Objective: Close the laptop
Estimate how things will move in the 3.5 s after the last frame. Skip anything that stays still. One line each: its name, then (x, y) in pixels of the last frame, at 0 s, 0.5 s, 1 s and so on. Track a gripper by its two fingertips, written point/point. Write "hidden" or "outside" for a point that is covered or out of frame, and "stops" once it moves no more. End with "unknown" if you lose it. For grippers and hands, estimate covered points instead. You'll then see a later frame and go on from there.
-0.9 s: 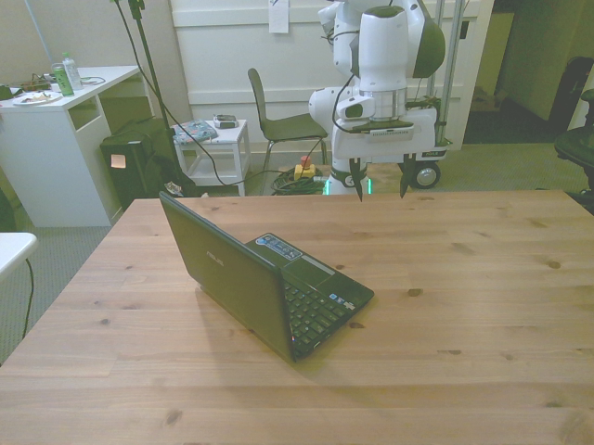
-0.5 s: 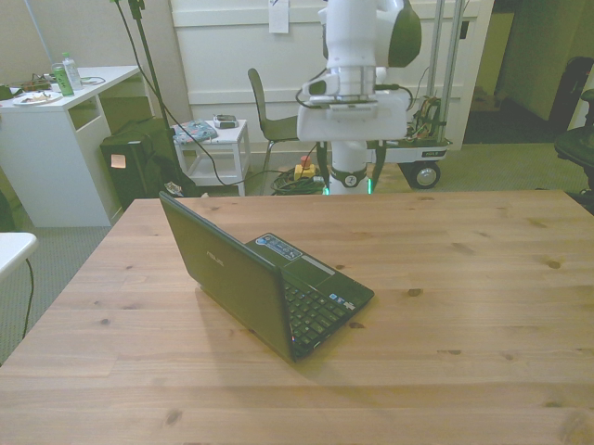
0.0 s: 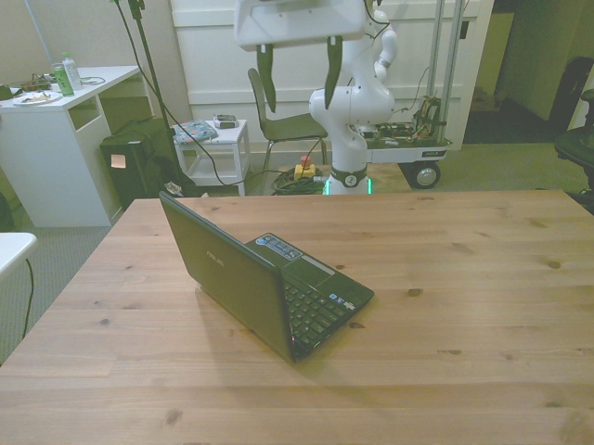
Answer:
black laptop: (264, 281) (264, 281) (264, 281) (264, 281) (264, 281) (266, 281) (276, 282) (286, 284)
gripper: (266, 107)/(315, 103) (185, 135)/(232, 133) (152, 180)/(188, 184) (170, 212)/(201, 221) (174, 219)/(193, 226) (192, 223)/(200, 226) (269, 242)/(269, 242) (318, 272)/(318, 272)

